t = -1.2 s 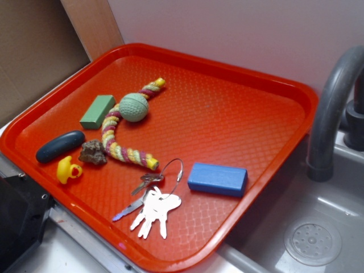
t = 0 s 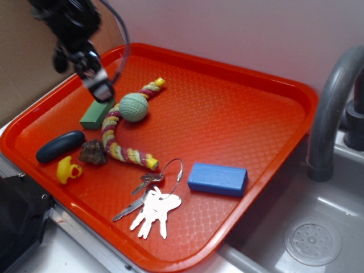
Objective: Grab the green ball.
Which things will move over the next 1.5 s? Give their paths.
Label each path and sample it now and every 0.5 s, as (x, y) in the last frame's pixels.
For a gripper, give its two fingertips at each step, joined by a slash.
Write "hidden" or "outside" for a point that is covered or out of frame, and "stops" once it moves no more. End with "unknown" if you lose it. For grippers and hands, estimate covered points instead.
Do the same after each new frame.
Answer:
green dimpled ball: (134, 107) (137, 108) (117, 94) (62, 57)
robot's right gripper: (89, 65)/(102, 86) (132, 96)/(141, 119) (131, 100)/(138, 117) (68, 57)/(79, 64)

